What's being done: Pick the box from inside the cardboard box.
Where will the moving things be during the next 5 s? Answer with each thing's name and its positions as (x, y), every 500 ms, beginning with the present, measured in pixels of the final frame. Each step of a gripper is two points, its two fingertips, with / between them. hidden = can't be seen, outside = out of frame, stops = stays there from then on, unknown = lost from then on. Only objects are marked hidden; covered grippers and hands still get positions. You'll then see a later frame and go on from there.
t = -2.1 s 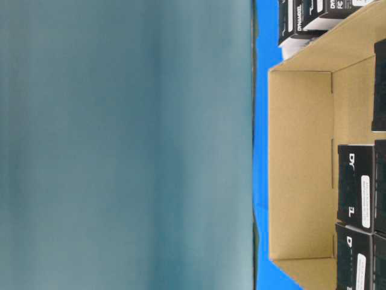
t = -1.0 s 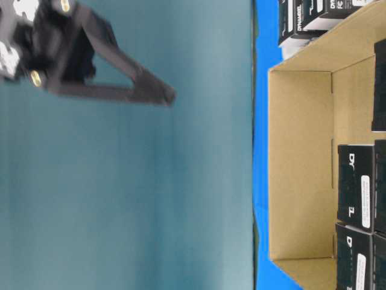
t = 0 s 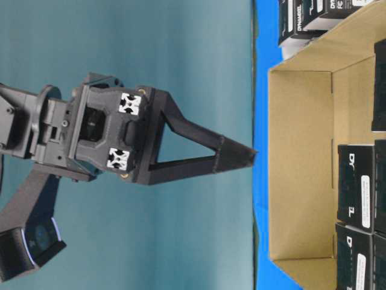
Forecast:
black and white Dynamixel box: (368, 187) (368, 187) (368, 187) (369, 188) (363, 187) (351, 184) (350, 184) (350, 182) (350, 182) (350, 183) (325, 180)
black robot gripper: (255, 157)/(252, 159) (296, 175)/(289, 176) (339, 186)/(327, 184) (365, 193)/(349, 190) (364, 193)/(350, 190) (344, 189)/(335, 186) (346, 188)/(334, 186) (350, 184)/(335, 182) (352, 179)/(330, 179) (368, 182)/(333, 179) (346, 184)/(312, 178)

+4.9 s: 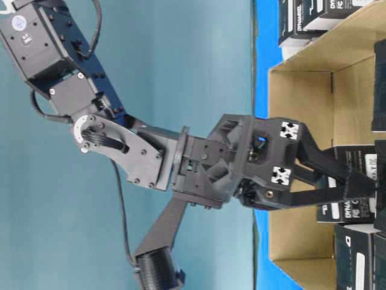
black and white Dynamixel box: (350, 184) (205, 164) (146, 39) hidden hidden (353, 0) (351, 0) hidden hidden hidden hidden
black robot gripper: (376, 188)/(338, 181) (199, 168)/(185, 164) (141, 19)/(122, 43) outside outside outside outside (359, 0)/(341, 0) (329, 0)/(318, 8) (227, 27)/(225, 55) (116, 110)/(104, 102)

